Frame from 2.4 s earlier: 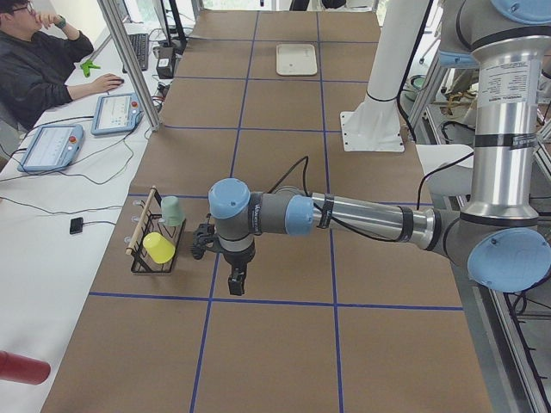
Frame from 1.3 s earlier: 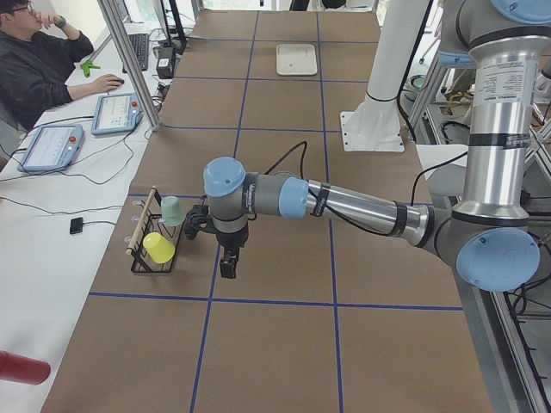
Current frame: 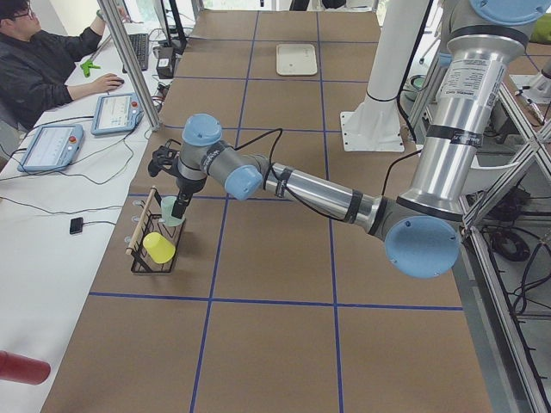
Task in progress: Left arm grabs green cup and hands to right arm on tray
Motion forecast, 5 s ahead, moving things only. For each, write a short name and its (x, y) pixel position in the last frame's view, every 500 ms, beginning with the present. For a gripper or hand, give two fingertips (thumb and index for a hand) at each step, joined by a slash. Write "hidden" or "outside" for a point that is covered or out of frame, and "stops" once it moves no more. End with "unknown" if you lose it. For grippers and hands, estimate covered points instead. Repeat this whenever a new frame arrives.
hand (wearing wristwatch) on the left: (120, 18)/(126, 14) (124, 25)/(133, 22) (129, 32)/(141, 30) (130, 35)/(143, 33) (120, 31)/(130, 29) (94, 25)/(99, 21) (69, 20)/(68, 14) (56, 16)/(52, 10) (52, 14)/(47, 6) (49, 11)/(42, 3) (51, 9)/(44, 2)
robot's left gripper: (179, 216)/(191, 193) (180, 209)/(184, 187) (182, 205)/(184, 185) (175, 205)/(177, 187) (166, 205)/(169, 189) (171, 207)/(175, 192) (175, 211)/(178, 196) (171, 211)/(176, 197) stops

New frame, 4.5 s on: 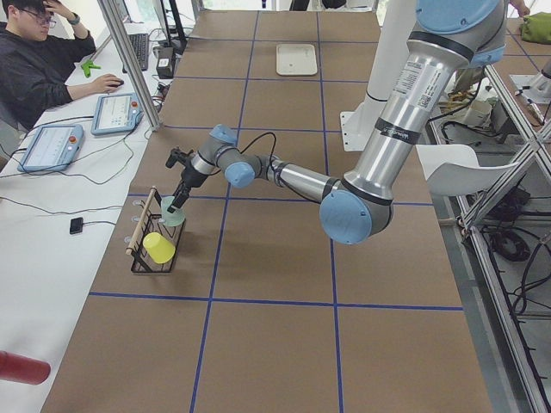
pale green cup: (172, 211) (171, 212) (170, 212) (165, 209) (167, 203) (168, 197) (167, 191) (170, 181) (180, 161) (190, 140) (202, 130)
hand (wearing wristwatch) on the left: (49, 11)/(42, 3) (51, 9)/(44, 2) (53, 8)/(45, 1) (53, 5)/(46, 0) (58, 3)/(53, 0) (56, 4)/(50, 1) (53, 6)/(44, 1) stops
robot's left gripper: (170, 211)/(174, 199) (170, 213)/(174, 201) (169, 214)/(173, 203) (165, 210)/(168, 200) (165, 205)/(168, 195) (168, 199)/(172, 187) (163, 195)/(167, 183) (168, 185)/(171, 172) (172, 167)/(173, 153) (192, 145)/(188, 131) (214, 132)/(207, 118)
robot's right gripper: (265, 9)/(264, 2) (265, 9)/(264, 2) (265, 9)/(265, 2) (265, 9)/(265, 2) (266, 9)/(266, 2) (267, 9)/(266, 2) (268, 9)/(267, 3) (267, 9)/(267, 2) (265, 10)/(264, 4) (262, 16)/(259, 11) (256, 14)/(253, 11)

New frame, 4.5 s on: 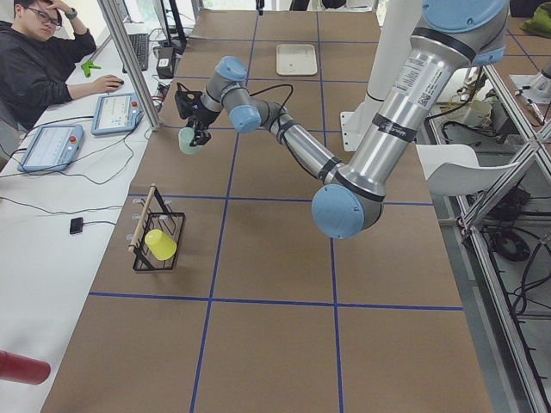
pale green cup: (190, 140) (202, 130) (213, 120) (222, 112) (228, 105) (236, 94) (244, 83) hidden hidden hidden hidden
robot's left gripper: (192, 146)/(188, 131) (214, 132)/(207, 118) (220, 124)/(212, 110) (227, 118)/(219, 104) (233, 111)/(225, 98) (242, 101)/(233, 88) (254, 85)/(244, 73) (267, 70)/(256, 58) (283, 66)/(270, 55) (286, 59)/(273, 49) (286, 56)/(273, 47)
robot's right gripper: (262, 15)/(259, 10) (256, 14)/(253, 12) (248, 17)/(248, 16) (243, 25)/(247, 27) (248, 41)/(252, 46) (256, 40)/(258, 50) (260, 29)/(261, 44) (266, 24)/(265, 43) (268, 19)/(266, 39) (271, 16)/(269, 37) (273, 13)/(271, 35)

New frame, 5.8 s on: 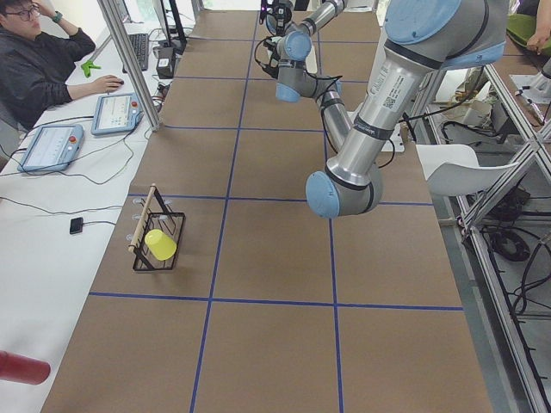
robot's right gripper: (279, 18)/(277, 40) (280, 20)/(278, 42) (280, 20)/(278, 42) (279, 20)/(277, 42) (279, 21)/(277, 42) (279, 23)/(277, 42) (278, 28)/(277, 41) (278, 32)/(278, 40) (279, 36)/(278, 38) stops

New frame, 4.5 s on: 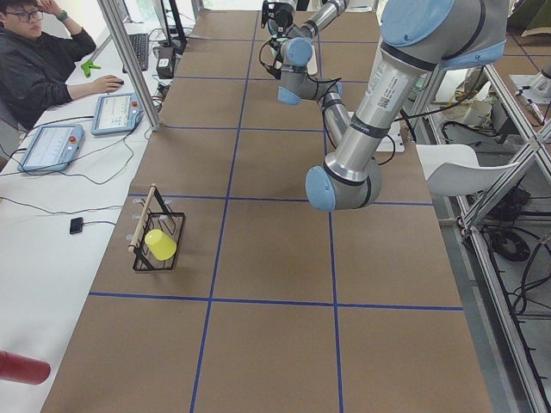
pale green cup: hidden hidden hidden hidden (232, 37) (235, 32) (240, 23) (246, 14) (259, 21) (273, 29) (282, 38)
hand (wearing wristwatch) on the left: (41, 9)/(34, 2) (41, 11)/(33, 2) (39, 13)/(31, 3) (34, 15)/(28, 6) (30, 17)/(25, 9) (27, 21)/(22, 13) (24, 27)/(20, 17) (22, 33)/(17, 21) stops
hand (bare wrist) on the right: (115, 80)/(124, 81) (115, 80)/(124, 81) (104, 87)/(111, 89) (68, 111)/(70, 114) (32, 134)/(30, 140) (15, 146)/(10, 153) stops
robot's left gripper: (291, 57)/(273, 45) (291, 57)/(273, 44) (290, 57)/(272, 45) (282, 64)/(267, 47) (267, 72)/(259, 49) (252, 90)/(248, 66) (241, 103)/(240, 80) (231, 117)/(230, 92) (223, 135)/(225, 111) (225, 142)/(226, 118) (225, 143)/(226, 119)
robot's right gripper: (279, 36)/(278, 37) (278, 37)/(278, 37) (271, 38)/(271, 38) (252, 40)/(251, 40) (238, 38)/(238, 38) (234, 27)/(234, 27) (241, 24)/(241, 23) (249, 15)/(249, 14) (270, 26)/(270, 25) (281, 31)/(280, 31) (286, 40)/(286, 39)

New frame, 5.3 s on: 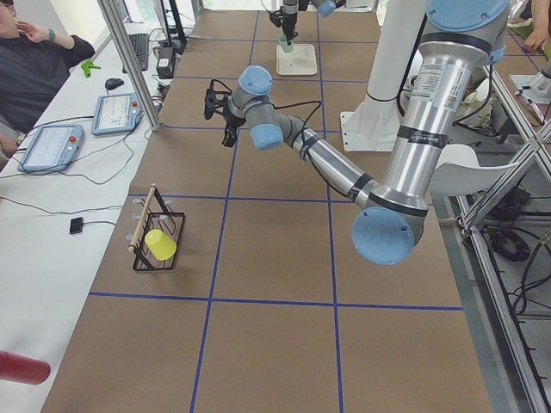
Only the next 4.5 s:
pale green cup: (286, 44) (290, 49) (293, 52) stops
hand (bare wrist) on the right: (18, 146)/(12, 154) (18, 146)/(12, 154) (18, 146)/(12, 154) (18, 146)/(12, 154) (18, 146)/(12, 154) (18, 146)/(12, 154) (21, 144)/(16, 152) (50, 123)/(50, 129) (79, 102)/(84, 105) (108, 81)/(117, 83)
robot's left gripper: (225, 143)/(226, 120) (225, 145)/(227, 122) (225, 145)/(227, 122) (225, 146)/(227, 123) (226, 147)/(227, 123) (222, 157)/(225, 134) (213, 196)/(222, 175) (221, 241)/(233, 219) (245, 294)/(254, 264) (258, 311)/(263, 279)
robot's right gripper: (290, 45)/(290, 45) (294, 50)/(293, 50) (296, 53)/(295, 53) (298, 54)/(293, 49) (299, 46)/(291, 38) (290, 37)/(283, 28) (275, 25)/(269, 16) (272, 16)/(267, 8) (276, 10)/(272, 4) (280, 7)/(277, 1)

